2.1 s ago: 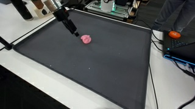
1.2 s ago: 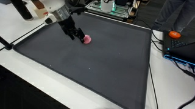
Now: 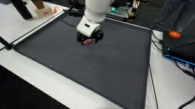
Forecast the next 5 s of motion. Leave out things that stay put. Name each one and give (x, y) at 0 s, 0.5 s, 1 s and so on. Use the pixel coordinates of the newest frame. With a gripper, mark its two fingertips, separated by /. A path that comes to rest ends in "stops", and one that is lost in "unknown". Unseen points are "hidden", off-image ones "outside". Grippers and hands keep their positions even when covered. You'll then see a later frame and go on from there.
gripper: (82, 44)/(95, 43) (83, 43)/(93, 38) (87, 41)/(95, 35) (87, 41)/(97, 35) (83, 40)/(95, 37) (80, 38)/(94, 38) (78, 36)/(89, 39) (76, 34)/(85, 39) (76, 30)/(84, 36) (78, 22)/(87, 28) (80, 22)/(89, 27)

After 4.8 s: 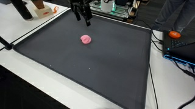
gripper: (79, 21)/(88, 26) (83, 27)/(90, 33) (85, 32)/(91, 39) (86, 38)/(88, 41) (86, 39)/(86, 40) (86, 39)/(86, 40) (85, 34)/(89, 39) (82, 25)/(85, 33) (77, 24)/(75, 30) (75, 25)/(71, 32) (76, 27)/(71, 34)

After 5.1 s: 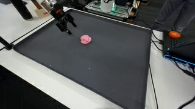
gripper: (76, 27)/(71, 34) (76, 30)/(73, 37) (76, 34)/(78, 41) (76, 35)/(83, 42) (77, 38)/(88, 43) (79, 41)/(92, 43) (82, 43)/(94, 41) (86, 43)/(97, 38) (89, 41)/(98, 36) (89, 40)/(98, 34) (86, 37)/(97, 32)

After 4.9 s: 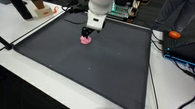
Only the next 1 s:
gripper: (87, 38)/(97, 33) (81, 32)/(94, 28) (76, 23)/(91, 21)

